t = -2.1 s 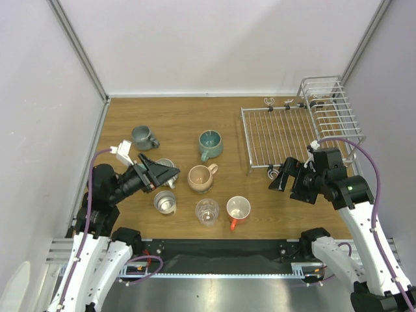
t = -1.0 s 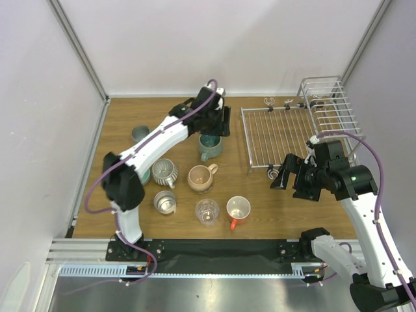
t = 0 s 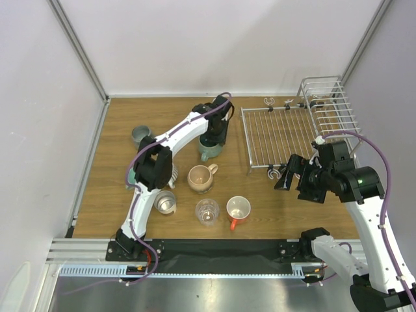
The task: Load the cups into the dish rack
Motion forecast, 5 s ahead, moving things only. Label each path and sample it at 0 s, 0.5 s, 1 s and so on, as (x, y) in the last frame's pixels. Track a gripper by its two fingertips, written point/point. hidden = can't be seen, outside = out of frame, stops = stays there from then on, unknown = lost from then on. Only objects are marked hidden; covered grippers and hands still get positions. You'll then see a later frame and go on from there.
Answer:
large green speckled mug: (210, 145) (207, 142) (221, 108) (238, 116) (241, 114) (246, 113) (246, 116) (247, 120) (262, 112) (270, 108) (284, 110)
robot's left gripper: (215, 144)/(222, 145) (218, 141)/(218, 141) (227, 98)/(227, 98) (237, 105)/(237, 105) (238, 102)/(238, 102) (240, 103)/(240, 103) (241, 102)/(241, 102) (211, 118)/(211, 106) (182, 130)/(197, 126) (170, 139)/(188, 137) (163, 140)/(183, 139)
robot's right gripper: (276, 187)/(298, 196) (272, 183)/(294, 192) (255, 150)/(270, 159) (237, 136)/(244, 141) (238, 137)/(243, 143) (238, 134)/(242, 139) (240, 132)/(240, 133) (240, 138)/(242, 140) (257, 131)/(261, 132) (260, 122)/(264, 123) (276, 119)/(279, 121)

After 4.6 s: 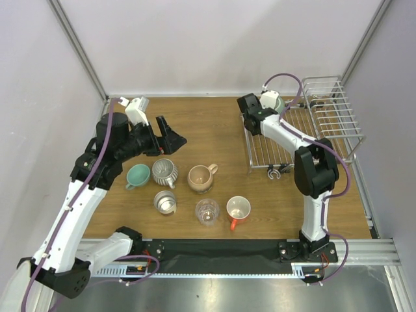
large green speckled mug: (274, 109) (288, 111) (296, 113) (297, 115) (298, 114) (298, 114) (297, 115) (296, 116) (296, 116) hidden hidden
beige mug: (202, 178) (202, 178) (202, 178) (202, 178) (202, 178) (202, 178) (202, 178) (202, 178) (203, 176) (206, 153) (207, 132)
robot's left gripper: (166, 141)/(185, 139) (163, 140)/(183, 139) (159, 142)/(181, 142) (157, 143)/(179, 142) (157, 143)/(179, 143) (156, 145)/(178, 144) (166, 156)/(184, 153) (180, 167)/(196, 166) (187, 179)/(194, 179) (193, 168)/(193, 168) (196, 126)/(196, 126)
robot's right gripper: (265, 123)/(268, 125) (278, 119)/(281, 121) (286, 125)/(288, 127) (285, 128)/(287, 130) (285, 125)/(289, 128) (280, 122)/(291, 130) (274, 125)/(291, 135) (248, 145)/(272, 151) (247, 164)/(270, 169) (240, 153)/(261, 163) (223, 124)/(231, 146)

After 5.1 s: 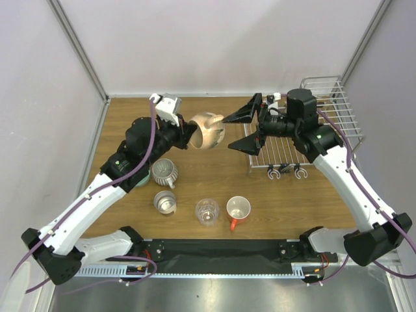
beige mug: (207, 130) (211, 135) (213, 132) (214, 132) (218, 129) hidden hidden hidden (300, 140) (300, 140) hidden
robot's left gripper: (195, 125)/(195, 125) (202, 124)/(202, 124) (205, 118)/(205, 118) (206, 119)/(206, 119) (189, 107)/(211, 126) (146, 136)/(172, 132) (143, 150)/(169, 145) (137, 154)/(162, 149) (141, 156)/(165, 153) (145, 158)/(170, 156) (155, 160)/(179, 158)
robot's right gripper: (223, 121)/(228, 145) (217, 123)/(220, 149) (215, 132)/(216, 149) (212, 140)/(212, 146) (214, 135)/(215, 141) (243, 134)/(246, 137) (272, 144)/(275, 147) (284, 147)/(286, 150) (285, 149)/(287, 152) (286, 145)/(293, 153) (281, 141)/(294, 154)

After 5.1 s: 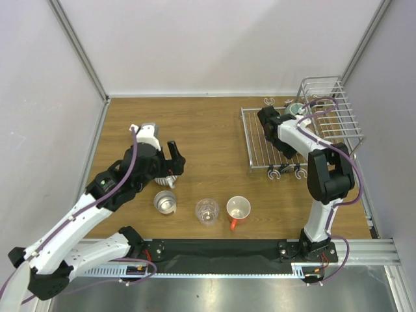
orange mug: (238, 211) (238, 211) (238, 211) (239, 210) (240, 209) (244, 191) (243, 125) (250, 117) (251, 113) (252, 111) (265, 111)
robot's left gripper: (160, 160)/(184, 159) (196, 177)/(213, 178) (223, 192)/(240, 199) (225, 196)/(236, 202) (232, 200)/(234, 201) (237, 182)/(237, 182) (231, 118)/(231, 118) (237, 113)/(237, 113) (237, 110)/(237, 110) (223, 116)/(235, 115) (168, 130)/(186, 123)
robot's right gripper: (280, 141)/(294, 155) (271, 139)/(289, 153) (274, 145)/(295, 158) (277, 156)/(298, 168) (278, 160)/(299, 172) (270, 156)/(291, 166) (252, 140)/(260, 149) (244, 127)/(242, 140) (240, 128)/(239, 133) (239, 127)/(239, 129) (257, 127)/(260, 128)

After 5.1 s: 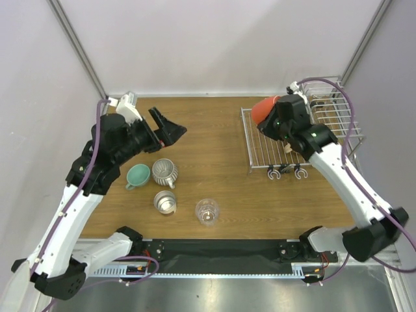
large green speckled mug: hidden (296, 116) (296, 116) (298, 115) (300, 115) (310, 115) stops
orange mug: (266, 111) hidden hidden hidden hidden hidden hidden hidden hidden hidden (289, 112)
robot's left gripper: (167, 135)/(185, 128) (164, 152)/(185, 148) (162, 150)/(184, 148) (163, 145)/(185, 144) (163, 145)/(185, 144) (163, 145)/(185, 144) (163, 146)/(185, 145) (165, 148)/(187, 146) (156, 152)/(180, 149) (134, 154)/(158, 144) (129, 136)/(147, 122)
robot's right gripper: (260, 126)/(262, 127) (260, 127)/(263, 127) (262, 126)/(264, 126) (270, 126)/(273, 127) (274, 128)/(277, 128) (282, 128)/(284, 128) (283, 126)/(285, 126) (278, 122)/(289, 126) (268, 123)/(284, 129) (261, 124)/(281, 131) (240, 144)/(259, 147)

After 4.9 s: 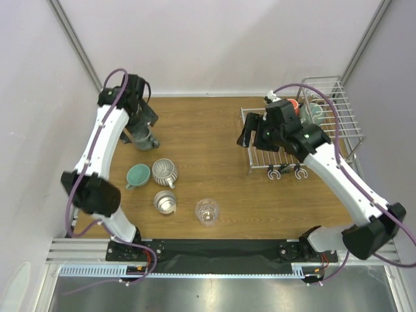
grey-blue mug: (144, 138) (144, 138) (144, 138) (145, 138) (147, 132) (211, 122) (245, 121) (257, 127) (260, 126) (271, 131) (277, 135)
robot's left gripper: (131, 140)/(150, 126) (123, 143)/(138, 127) (127, 148)/(138, 134) (134, 150)/(138, 145) (138, 142)/(138, 141) (204, 125)/(205, 125) (242, 124)/(243, 124) (257, 131)/(257, 130) (253, 136)/(261, 129) (177, 146)/(190, 134) (169, 159)/(185, 150)
robot's right gripper: (238, 142)/(257, 145) (246, 149)/(265, 151) (258, 151)/(277, 155) (261, 150)/(281, 154) (259, 151)/(279, 156) (244, 148)/(259, 151) (243, 150)/(250, 151) (246, 149)/(250, 151) (248, 150)/(249, 151) (264, 150)/(267, 152) (267, 151)/(271, 153)

